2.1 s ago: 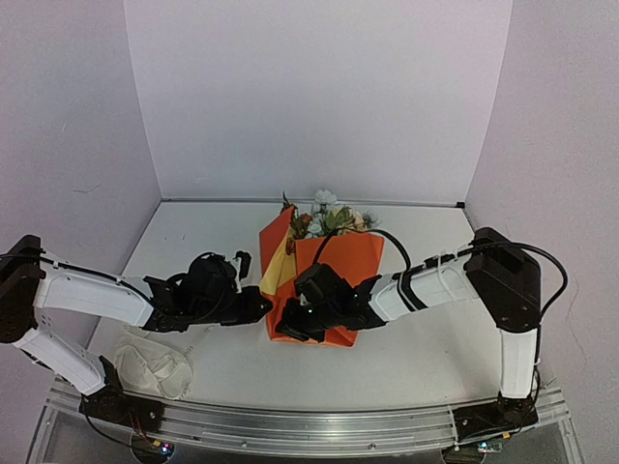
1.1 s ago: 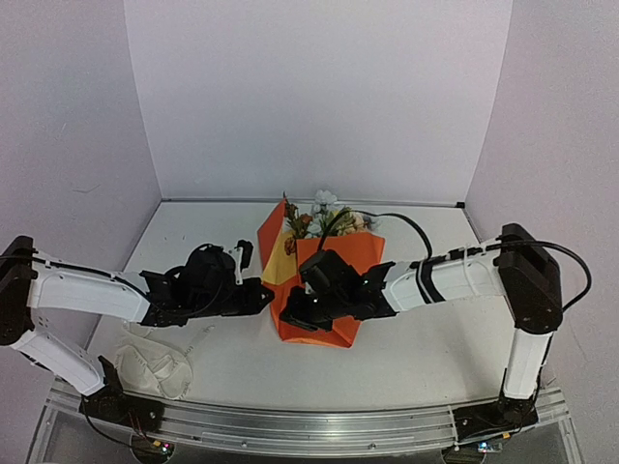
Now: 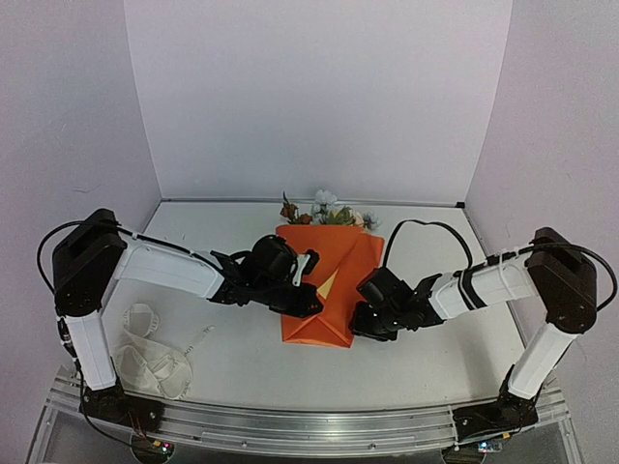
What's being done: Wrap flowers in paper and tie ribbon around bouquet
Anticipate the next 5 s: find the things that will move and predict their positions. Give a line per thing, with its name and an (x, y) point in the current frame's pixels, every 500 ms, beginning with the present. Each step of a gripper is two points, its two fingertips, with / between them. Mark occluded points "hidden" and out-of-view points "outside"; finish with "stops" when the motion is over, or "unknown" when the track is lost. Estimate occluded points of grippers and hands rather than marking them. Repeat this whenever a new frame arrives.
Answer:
orange wrapping paper: (326, 278) (327, 279) (327, 280) (326, 280) (326, 280) (326, 280) (326, 280) (326, 280) (322, 278) (316, 276) (313, 275)
left gripper: (322, 306)/(320, 311) (325, 315)/(323, 320) (327, 316)/(325, 321) (331, 316)/(320, 323) (326, 307)/(315, 314) (325, 301)/(317, 306) (331, 298)/(323, 304) (327, 288)/(319, 294) (322, 289)/(315, 295) (316, 293)/(310, 299) (312, 296)/(308, 302)
right gripper: (350, 327)/(354, 334) (347, 304)/(357, 313) (339, 272)/(348, 279) (348, 272)/(354, 279) (352, 276)/(357, 281) (352, 280)/(359, 286) (355, 290)/(362, 295) (357, 293)/(363, 298) (352, 293)/(357, 297) (345, 291)/(350, 296) (342, 288)/(348, 292)

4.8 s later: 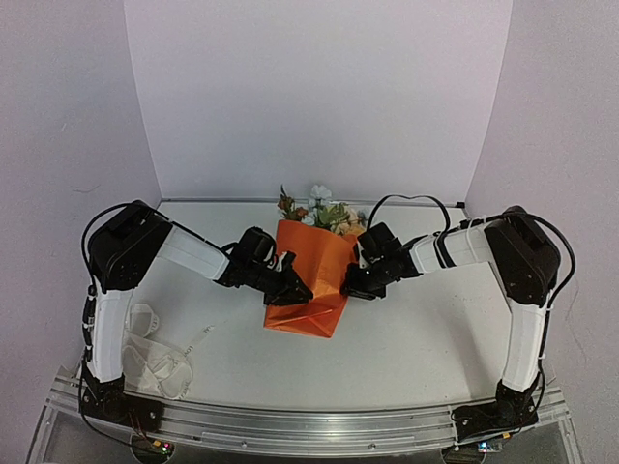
left gripper: (312, 296)/(308, 302) (312, 296)/(308, 302) (312, 296)/(308, 302) (309, 283)/(300, 291) (288, 299)/(282, 306) (281, 306)/(275, 313) (283, 287)/(278, 294) (283, 281)/(279, 288) (283, 268)/(278, 275) (283, 253)/(278, 260) (285, 240)/(280, 247)
right gripper: (340, 290)/(345, 295) (343, 276)/(350, 281) (319, 301)/(324, 305) (323, 310)/(328, 315) stops

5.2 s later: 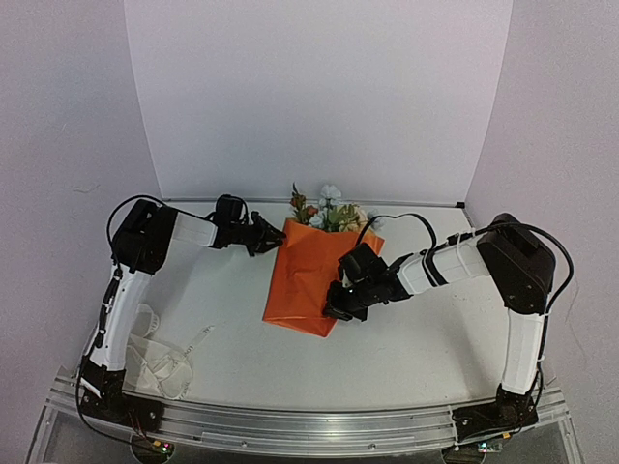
orange wrapping paper: (318, 275) (320, 274) (327, 277) (332, 279) (335, 281) (340, 283) (344, 284) (344, 284) (341, 281) (335, 278) (334, 276)
bunch of artificial flowers: (329, 233) (332, 233) (333, 235) (337, 236) (342, 237) (345, 239) (346, 240) (346, 240) (344, 238) stops
left gripper: (286, 236)/(281, 243) (287, 223)/(283, 230) (272, 234)/(267, 242) (284, 235)/(279, 243) (297, 236)/(293, 243) (299, 233)/(294, 240) (297, 234)/(291, 242) (296, 249)/(290, 256) (304, 272)/(298, 279) (315, 298)/(309, 304) (321, 306)/(316, 312)
right gripper: (323, 310)/(328, 315) (323, 310)/(328, 315) (338, 314)/(343, 319) (342, 317)/(347, 321) (345, 319)/(350, 324) (352, 321)/(357, 326) (360, 316)/(369, 323) (367, 296)/(391, 308) (363, 289)/(388, 301) (356, 288)/(377, 298) (361, 284)/(371, 292)

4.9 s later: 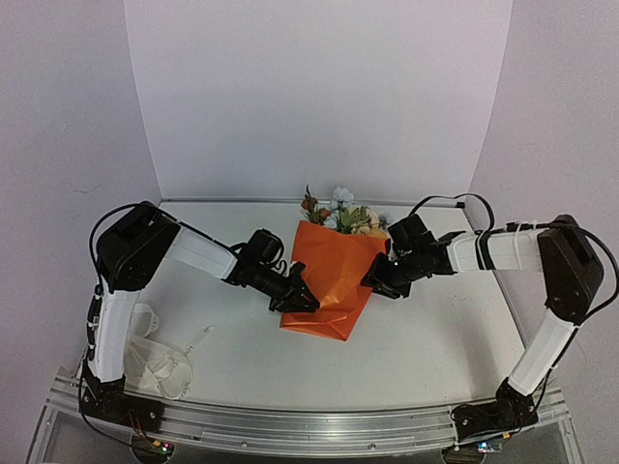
left gripper: (319, 306)/(313, 312) (337, 304)/(331, 310) (348, 306)/(342, 311) (350, 309)/(344, 314) (350, 309)/(344, 314) (350, 309)/(344, 314) (350, 309)/(344, 314) (350, 309)/(344, 314) (350, 309)/(344, 314) (346, 303)/(339, 308) (321, 305)/(313, 311)
right gripper: (362, 282)/(372, 291) (356, 292)/(363, 299) (356, 296)/(361, 301) (367, 288)/(371, 293) (383, 270)/(387, 276) (377, 257)/(380, 263) (374, 265)/(378, 269) (388, 257)/(392, 262) (397, 239)/(400, 246) (387, 241)/(391, 249) (351, 276)/(357, 284)

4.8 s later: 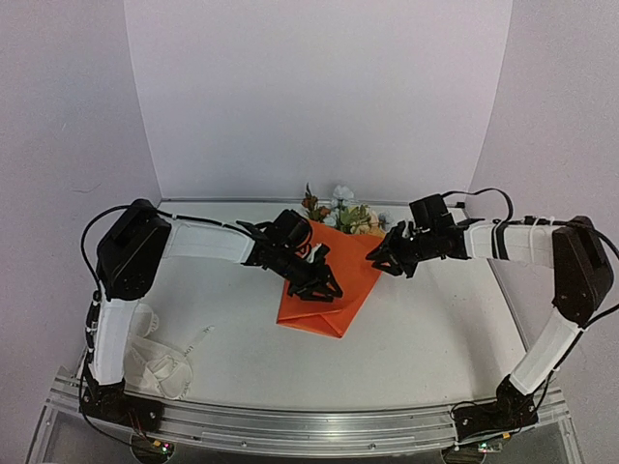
orange wrapping paper: (334, 275) (334, 275) (334, 275) (334, 275) (340, 273) (355, 260) stops
bunch of artificial flowers: (341, 234) (341, 234) (341, 234) (341, 234) (344, 232) (353, 221) stops
cream printed ribbon: (153, 360) (153, 360) (153, 360) (153, 360) (153, 360) (153, 360) (153, 360) (153, 360) (153, 360) (153, 360) (173, 352)
left gripper: (341, 295)/(332, 301) (298, 317)/(291, 322) (296, 321)/(290, 325) (290, 313)/(284, 319) (302, 318)/(296, 323) (334, 306)/(329, 310) (334, 280)/(321, 289) (302, 284)/(282, 294) (256, 310)/(228, 320) (213, 334)/(178, 343) (241, 332)/(221, 337)
right gripper: (366, 257)/(372, 266) (334, 297)/(339, 304) (339, 315)/(343, 323) (339, 315)/(343, 323) (353, 311)/(359, 319) (386, 292)/(392, 299) (397, 275)/(412, 285) (395, 272)/(414, 283) (390, 277)/(407, 288) (385, 282)/(399, 293) (384, 288)/(398, 299)

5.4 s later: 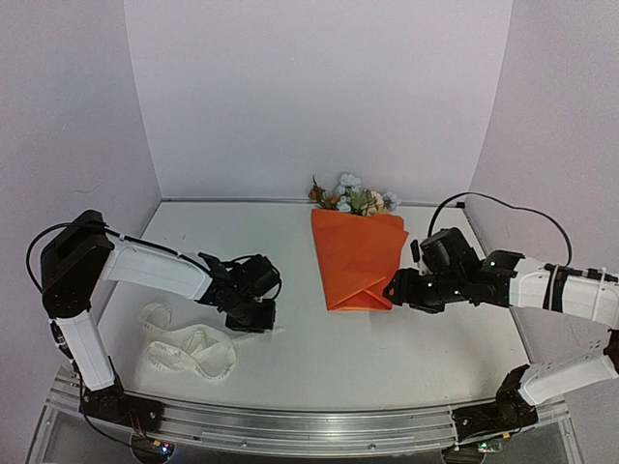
cream printed ribbon: (192, 345) (194, 346) (194, 346) (197, 346) (199, 347) (202, 347) (216, 346) (232, 345) (246, 338) (277, 301) (302, 289)
left gripper: (266, 331)/(260, 332) (286, 320)/(263, 322) (206, 316)/(172, 338) (189, 322)/(156, 347) (175, 327)/(146, 355) (161, 333)/(135, 363) (162, 332)/(145, 351) (164, 330)/(158, 336) (165, 304)/(160, 308) (134, 193)/(130, 198) (129, 192)/(125, 197)
right gripper: (383, 293)/(398, 304) (343, 317)/(356, 329) (274, 328)/(295, 342) (265, 330)/(285, 347) (260, 332)/(278, 351) (256, 334)/(271, 355) (255, 322)/(265, 336) (255, 308)/(259, 314) (309, 283)/(311, 288) (443, 220)/(446, 224) (509, 225)/(512, 230)

